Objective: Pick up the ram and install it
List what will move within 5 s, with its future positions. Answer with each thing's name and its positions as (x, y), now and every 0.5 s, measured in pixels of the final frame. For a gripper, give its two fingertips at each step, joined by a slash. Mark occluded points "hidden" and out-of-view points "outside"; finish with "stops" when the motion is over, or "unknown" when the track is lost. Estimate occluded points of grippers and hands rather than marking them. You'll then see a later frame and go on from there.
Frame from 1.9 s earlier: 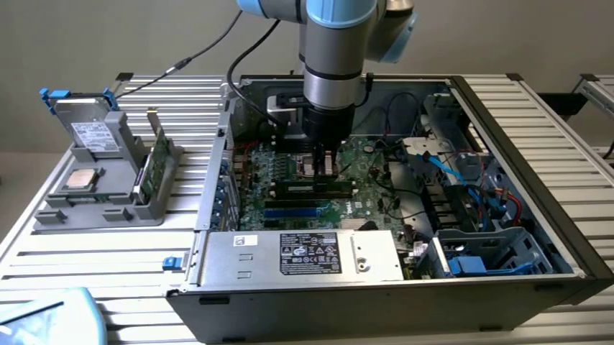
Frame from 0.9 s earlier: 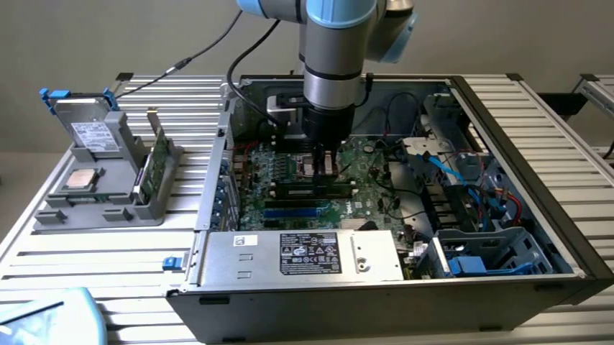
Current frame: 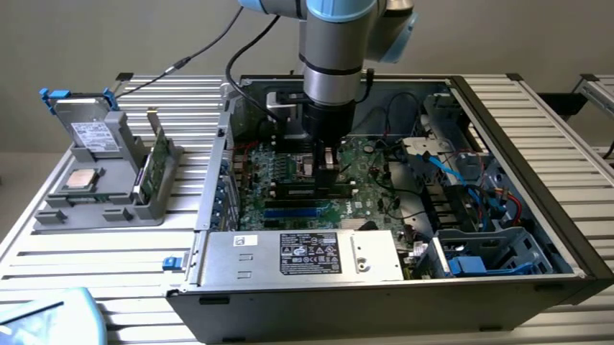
gripper: (318, 177)/(321, 194) (317, 171)/(319, 187) (316, 170)/(318, 186) (316, 175)/(318, 182) (317, 178)/(317, 179) (317, 178)/(317, 179) (317, 178)/(317, 179) (324, 178)/(324, 179) (335, 178)/(335, 179) stops

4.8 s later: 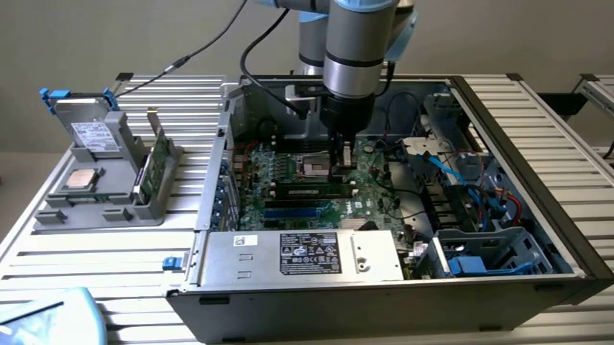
gripper: (334, 180)/(334, 181) (334, 183)/(334, 183) (333, 185)/(333, 185) (334, 182)/(334, 183) (329, 180)/(329, 181) (321, 181)/(321, 181) (314, 182)/(314, 182) (308, 182)/(309, 182) stops

